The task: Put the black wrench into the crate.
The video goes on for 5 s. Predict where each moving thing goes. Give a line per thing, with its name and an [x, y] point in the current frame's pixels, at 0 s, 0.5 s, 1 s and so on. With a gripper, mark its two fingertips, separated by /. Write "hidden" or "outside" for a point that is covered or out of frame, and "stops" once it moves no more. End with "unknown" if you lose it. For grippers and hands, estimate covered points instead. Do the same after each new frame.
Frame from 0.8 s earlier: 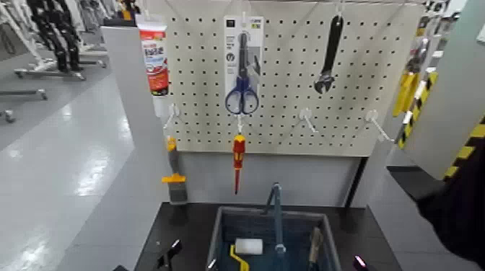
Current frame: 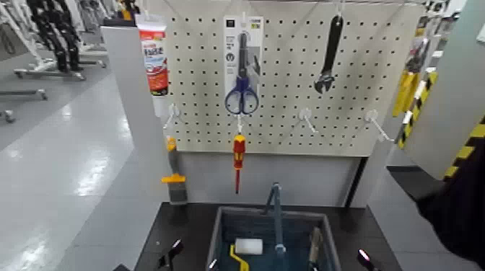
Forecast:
black adjustable wrench: [330, 55] [330, 55] [330, 55] [330, 55] [330, 55] [330, 55] [330, 55] [330, 55] [332, 55] [334, 52] [346, 33]
robot's left gripper: [182, 246]/[217, 265] [183, 245]/[218, 264] [186, 244]/[220, 263] [188, 243]/[222, 263] [192, 242]/[226, 262] [195, 241]/[228, 261] [198, 238]/[230, 258] stops
robot's right gripper: outside/[361, 257] [333, 252]/[377, 236] [339, 211]/[379, 196] [338, 166]/[377, 150] [339, 129]/[376, 110] [338, 105]/[371, 86] [332, 81]/[362, 60] [319, 66]/[333, 55] [320, 58]/[321, 57] [322, 56]/[322, 55] [334, 34]/[334, 33]

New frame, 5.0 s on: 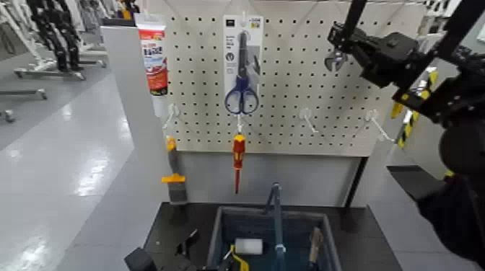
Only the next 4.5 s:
black adjustable wrench: [346, 33] [341, 59] [330, 110] [315, 184] [305, 226] hidden hidden hidden hidden hidden
robot's right gripper: [334, 34]/[334, 33] [335, 35]/[336, 34] [321, 116]/[322, 116] [306, 186]/[307, 186] [297, 226]/[297, 225] [295, 233]/[311, 228] [296, 234]/[322, 224] [305, 235]/[336, 223] [327, 268]/[371, 259] outside

